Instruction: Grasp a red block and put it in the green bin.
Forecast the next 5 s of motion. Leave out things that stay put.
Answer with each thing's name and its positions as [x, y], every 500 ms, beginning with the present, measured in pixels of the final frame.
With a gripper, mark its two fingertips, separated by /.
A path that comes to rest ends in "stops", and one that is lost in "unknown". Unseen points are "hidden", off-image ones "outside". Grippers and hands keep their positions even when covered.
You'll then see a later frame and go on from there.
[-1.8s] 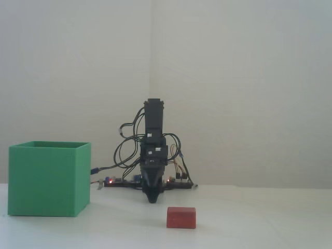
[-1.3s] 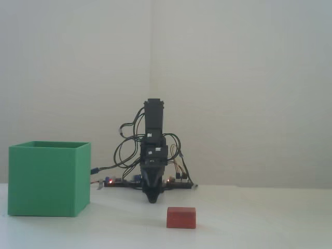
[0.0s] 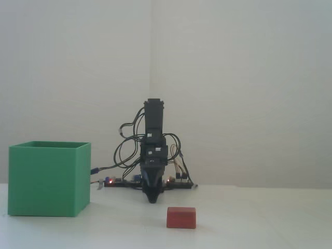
black robot gripper: [153, 202]/[153, 200] [153, 202]/[153, 200] [155, 201]/[155, 199] [161, 132]/[161, 135] [161, 153]/[159, 157] [162, 175]/[158, 179] [163, 173]/[159, 178] [165, 171]/[160, 177] [168, 169]/[162, 176] [187, 181]/[178, 186] [193, 192]/[188, 194]

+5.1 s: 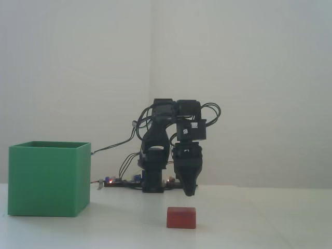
red block: [181, 217] [181, 217] [181, 217] [181, 217] [177, 217] [144, 135] [94, 99] [65, 113] [51, 144] hidden hidden
black robot gripper: [191, 194]/[188, 195] [179, 196]/[179, 196] [183, 206]/[184, 206] [190, 221]/[186, 218] [183, 225]/[181, 220] [146, 135]/[149, 138] [91, 96]/[103, 109] [59, 103]/[76, 117] [55, 95]/[73, 113] [79, 63]/[92, 86] [109, 62]/[119, 85]

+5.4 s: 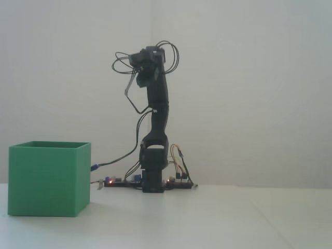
black robot gripper: [132, 61]/[141, 85] [132, 121]/[143, 145] [142, 165]/[148, 180] [148, 192]/[152, 199] [150, 195]/[152, 198] [151, 199]/[152, 202] [152, 201]/[152, 201] stops

